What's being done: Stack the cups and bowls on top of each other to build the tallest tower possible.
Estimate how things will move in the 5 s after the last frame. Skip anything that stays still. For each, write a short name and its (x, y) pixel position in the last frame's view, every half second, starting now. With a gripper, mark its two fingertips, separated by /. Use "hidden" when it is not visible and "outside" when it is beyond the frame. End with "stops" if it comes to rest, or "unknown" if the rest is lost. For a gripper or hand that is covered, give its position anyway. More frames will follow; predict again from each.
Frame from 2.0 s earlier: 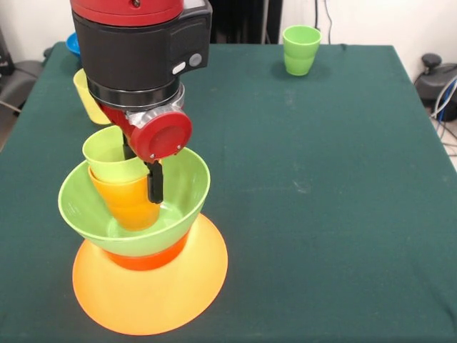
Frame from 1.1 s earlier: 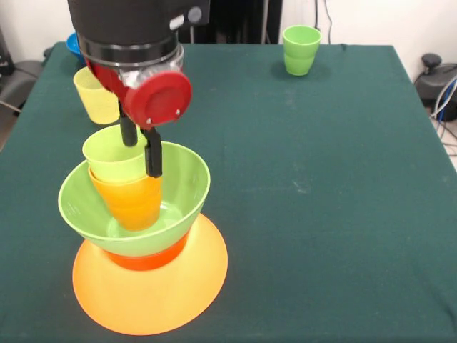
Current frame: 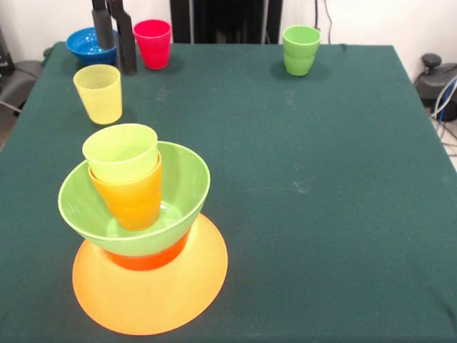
gripper: (123, 66)/(107, 47) (97, 35)/(88, 18) (62, 52)/(59, 36) (74, 62)/(72, 46) (103, 65)/(98, 50) (141, 54)/(133, 40) (186, 49)/(174, 35) (233, 51)/(220, 37) (283, 52)/(272, 39) (299, 49)/(289, 34) (294, 54)/(285, 40)

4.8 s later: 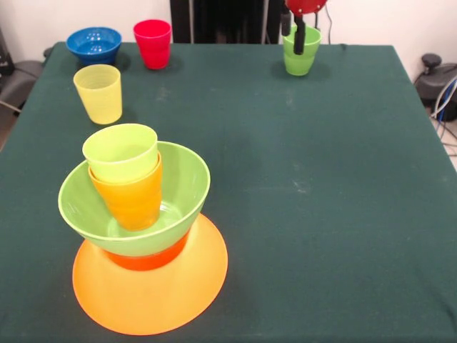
gripper: (297, 51)/(287, 37) (293, 56)/(284, 42) (301, 53)/(291, 40) (305, 47)/(296, 33) (297, 46)/(289, 33) (286, 68)/(279, 56) (289, 71)/(282, 59) (302, 50)/(293, 38) (317, 30)/(307, 18) (319, 38)/(310, 27) (309, 59)/(301, 48)

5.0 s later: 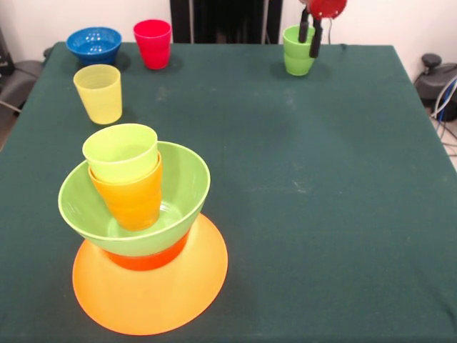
gripper: (309, 59)/(301, 48) (301, 71)/(294, 58) (302, 74)/(296, 61) (319, 55)/(310, 44) (323, 41)/(313, 30) (310, 32)/(303, 21) (308, 30)/(301, 19) (315, 30)/(308, 19) (313, 39)/(306, 27) (305, 51)/(298, 40) (304, 52)/(297, 41)

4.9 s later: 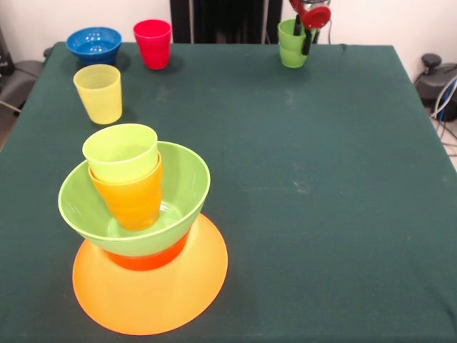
green cup: (296, 43) (294, 39) (288, 34) (275, 36) (258, 40) (241, 34) (209, 27) (168, 18) (126, 7) (98, 8) (82, 33)
gripper: (303, 52)/(297, 40) (299, 46)/(299, 46) (294, 41)/(294, 41) (279, 44)/(279, 44) (260, 51)/(260, 51) (244, 44)/(244, 44) (208, 37)/(208, 37) (165, 32)/(165, 32) (128, 11)/(128, 11) (96, 7)/(96, 7) (85, 44)/(85, 44)

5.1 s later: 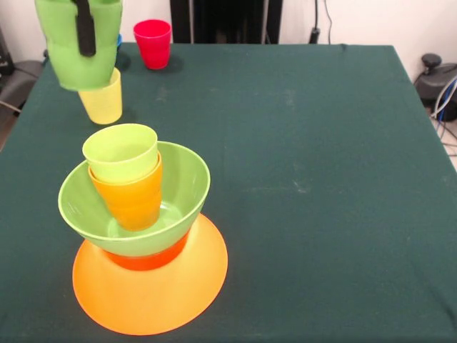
green cup: (81, 40) (82, 80) (92, 87) (96, 89) (99, 90) (103, 90) (105, 90) (108, 92) (113, 104) (117, 117) (122, 129)
gripper: (86, 40)/(86, 40) (86, 90)/(86, 90) (97, 106)/(97, 106) (102, 107)/(102, 107) (105, 107)/(105, 107) (109, 108)/(109, 108) (111, 108)/(111, 108) (113, 109)/(113, 109) (119, 116)/(119, 116) (124, 133)/(124, 133) (131, 143)/(131, 143)

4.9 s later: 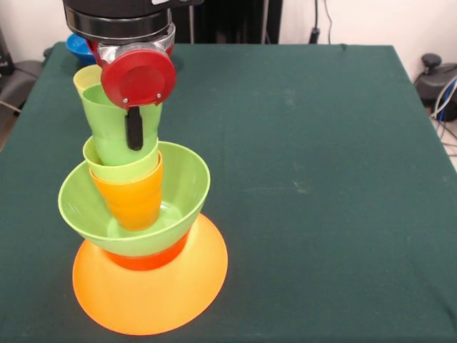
green cup: (122, 127) (122, 149) (121, 153) stops
gripper: (132, 143)/(132, 143) (138, 156)/(128, 131) (137, 155)/(127, 130) (137, 127)/(127, 103) (148, 92)/(139, 70) (134, 91)/(129, 72) (118, 82)/(116, 65) (115, 86)/(114, 70) (115, 89)/(112, 74) (121, 82)/(117, 67) (123, 81)/(117, 67)

